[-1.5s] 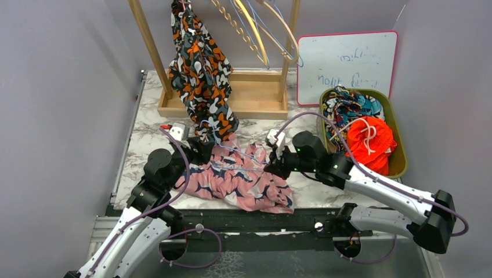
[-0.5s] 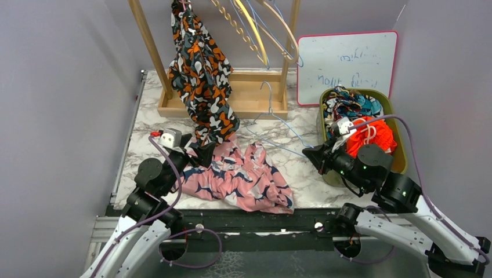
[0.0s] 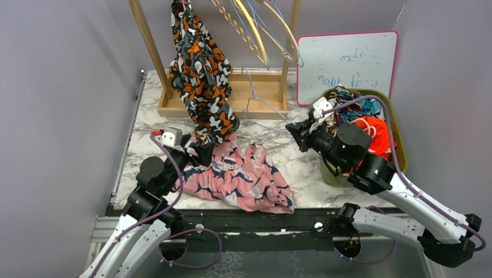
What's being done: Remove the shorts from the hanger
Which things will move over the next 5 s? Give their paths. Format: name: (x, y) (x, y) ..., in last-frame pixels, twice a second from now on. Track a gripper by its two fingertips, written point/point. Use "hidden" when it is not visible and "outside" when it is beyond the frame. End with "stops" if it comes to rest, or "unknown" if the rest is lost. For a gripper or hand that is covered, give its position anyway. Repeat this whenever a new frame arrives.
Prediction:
pink patterned shorts: (239, 179) (239, 179) (239, 179) (239, 179) (239, 179) (239, 179) (239, 179) (239, 179) (241, 179) (251, 178) (262, 174)
light blue wire hanger: (259, 111) (247, 73) (235, 35) (220, 17) (220, 21) (224, 29) stops
robot's right gripper: (287, 123)/(287, 123) (274, 89)/(274, 89) (255, 54)/(255, 54) (233, 32)/(233, 32) (224, 53)/(239, 46) (235, 83)/(258, 69) (238, 154)/(252, 142) (224, 169)/(235, 155) (225, 170)/(233, 160) (247, 165)/(247, 165) (249, 160)/(257, 154)

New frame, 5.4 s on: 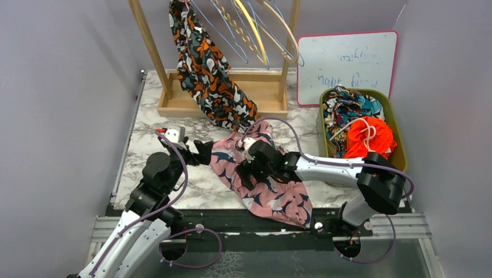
pink patterned shorts: (263, 175) (263, 177) (269, 173) (283, 150) (317, 113) (356, 82) (363, 111) (361, 122) (362, 123) (360, 125) (360, 129)
robot's right gripper: (243, 183)/(258, 168) (251, 176)/(253, 174) (262, 160)/(262, 159) (290, 130)/(291, 130) (317, 93)/(317, 93) (374, 53)/(374, 53) (384, 77)/(385, 77) (352, 125)/(353, 125) (350, 117)/(367, 126) (357, 83)/(378, 93) (336, 111)/(352, 117)

